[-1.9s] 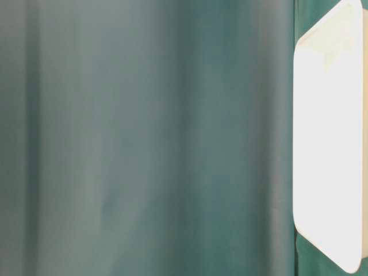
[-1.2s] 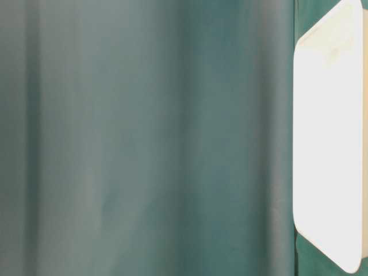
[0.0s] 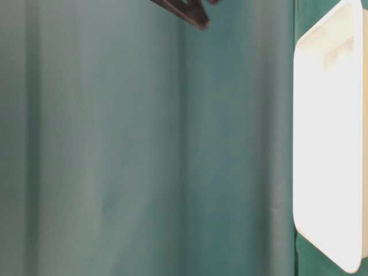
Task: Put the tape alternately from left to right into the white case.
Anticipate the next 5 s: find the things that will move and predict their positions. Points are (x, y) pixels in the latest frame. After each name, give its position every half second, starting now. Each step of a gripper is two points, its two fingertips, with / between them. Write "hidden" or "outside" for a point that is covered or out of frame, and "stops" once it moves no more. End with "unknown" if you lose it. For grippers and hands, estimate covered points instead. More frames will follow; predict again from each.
right gripper: (206, 27)/(216, 2) (230, 35)/(245, 10) (241, 28)/(253, 4) (273, 23)/(278, 12) (311, 7)/(314, 3) (357, 16)/(358, 7) (367, 29)/(367, 16) (367, 31)/(367, 17) (367, 23)/(367, 12) (367, 17)/(367, 12) (367, 37)/(367, 31)

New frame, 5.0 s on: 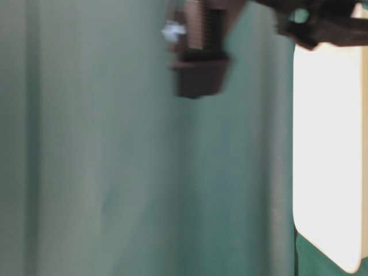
black tape roll: hidden (355, 45) (336, 87) (316, 128) (329, 136) (345, 137) (349, 139) stops
right gripper: (367, 37)/(367, 32) (339, 60)/(349, 49) (321, 95)/(330, 89) (303, 131)/(312, 129) (319, 139)/(328, 138) (321, 138)/(336, 139) (301, 127)/(320, 128) (298, 114)/(323, 108) (309, 86)/(337, 76) (321, 63)/(349, 51) (327, 55)/(355, 42)
left gripper: outside outside outside outside outside outside outside outside (367, 219)/(367, 233) (367, 195)/(367, 202) (367, 174)/(367, 175)

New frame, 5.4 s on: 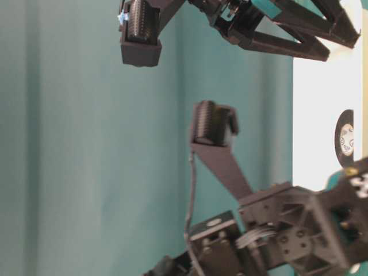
black tape roll: (349, 140) (349, 140) (349, 140) (349, 140) (349, 140) (349, 140) (349, 140) (349, 140) (349, 140) (349, 133) (349, 131)
white tape roll: hidden hidden hidden hidden hidden hidden (323, 224) (319, 218) (332, 216) (343, 204) (347, 199)
right gripper: (328, 56)/(357, 43) (327, 60)/(355, 47) (329, 59)/(357, 45) (330, 59)/(359, 45) (329, 59)/(358, 46) (328, 61)/(357, 47) (327, 62)/(356, 48) (327, 62)/(355, 49) (325, 65)/(353, 52) (324, 66)/(352, 52) (330, 64)/(361, 46)
left gripper: (367, 164)/(367, 161) (367, 161)/(367, 158) (367, 155)/(367, 152) (367, 149)/(367, 147) (363, 153)/(364, 153) (338, 185)/(341, 186) (312, 217)/(319, 219) (306, 217)/(314, 219) (322, 214)/(330, 215) (327, 218)/(344, 219) (320, 232)/(344, 240)

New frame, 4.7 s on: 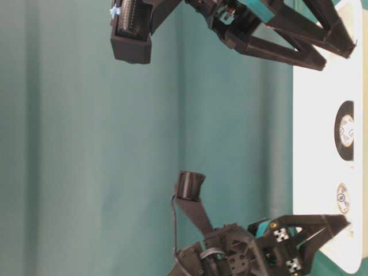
right gripper: (324, 66)/(352, 52) (334, 62)/(366, 43) (348, 57)/(367, 28) (362, 53)/(367, 20) (367, 34)/(367, 7) (367, 32)/(367, 10) (367, 36)/(367, 18) (367, 31)/(367, 19) (367, 55)/(367, 46) (367, 82)/(367, 74) (352, 96)/(354, 87)
left gripper: (328, 220)/(348, 221) (316, 239)/(342, 250) (325, 248)/(341, 251) (332, 253)/(347, 255) (332, 250)/(347, 252) (331, 246)/(345, 248) (336, 246)/(350, 248) (337, 247)/(352, 248) (339, 248)/(354, 250) (342, 251)/(357, 252) (347, 254)/(362, 257)

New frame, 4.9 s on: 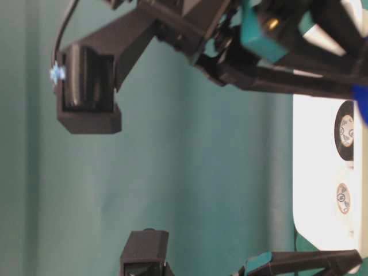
blue tape roll: (367, 85) (316, 86) (300, 74) (315, 67) (326, 63) (330, 63) (341, 63) (351, 63) stops
right gripper: (367, 97)/(367, 86) (292, 95)/(303, 90) (282, 77)/(291, 74) (298, 69)/(307, 67) (308, 65)/(318, 63) (308, 65)/(319, 64) (303, 65)/(320, 65) (297, 68)/(319, 67) (294, 72)/(321, 67) (302, 72)/(331, 63) (304, 72)/(335, 63)
left gripper: (347, 254)/(362, 256) (350, 256)/(365, 259) (351, 257)/(366, 259) (351, 258)/(366, 260) (352, 258)/(367, 261) (352, 259)/(367, 262) (353, 259)/(367, 262) (357, 261)/(367, 263) (363, 265)/(367, 267) (366, 271)/(367, 273) (367, 266)/(367, 273)

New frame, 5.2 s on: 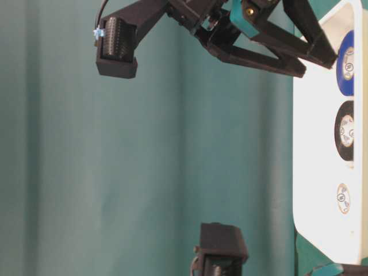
red tape roll: hidden hidden hidden hidden (356, 257) (337, 244) (311, 223) (306, 204) (317, 189) (327, 180) (327, 180)
right gripper: (304, 73)/(334, 64) (304, 73)/(334, 64) (303, 76)/(333, 67) (304, 76)/(334, 67) (305, 76)/(335, 67) (307, 75)/(337, 65) (312, 74)/(343, 62) (317, 73)/(348, 61) (321, 73)/(352, 61) stops
left gripper: (367, 262)/(367, 270) (367, 253)/(367, 259) (367, 256)/(367, 259) (362, 265)/(367, 268) (352, 268)/(367, 273) (333, 249)/(356, 255) (308, 223)/(330, 220) (303, 202)/(324, 198) (307, 193)/(328, 189) (308, 197)/(331, 195) (309, 209)/(335, 212)

